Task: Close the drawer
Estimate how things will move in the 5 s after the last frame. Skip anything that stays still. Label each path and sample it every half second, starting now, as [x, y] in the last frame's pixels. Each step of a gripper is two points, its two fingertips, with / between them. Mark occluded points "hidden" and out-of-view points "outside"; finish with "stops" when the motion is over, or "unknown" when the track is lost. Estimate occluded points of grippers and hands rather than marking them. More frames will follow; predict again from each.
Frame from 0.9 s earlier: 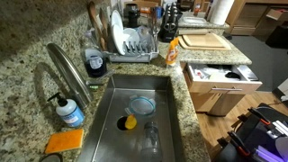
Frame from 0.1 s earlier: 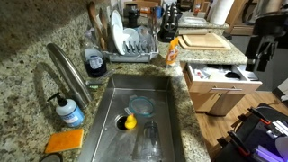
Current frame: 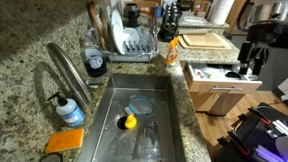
wooden drawer with metal handle: [222, 80] [222, 80] [222, 80] [222, 80] [222, 80] [222, 80] [219, 76] [215, 71] [213, 69] stops
black robot gripper: [243, 74]/[256, 75] [219, 88]/[237, 90] [213, 86]/[230, 88] [214, 86]/[233, 89] [216, 89]/[236, 91] [219, 88]/[237, 91] [220, 83]/[238, 86] [218, 75]/[236, 78] [217, 72]/[234, 74] [218, 74]/[234, 77] [219, 76]/[234, 78]

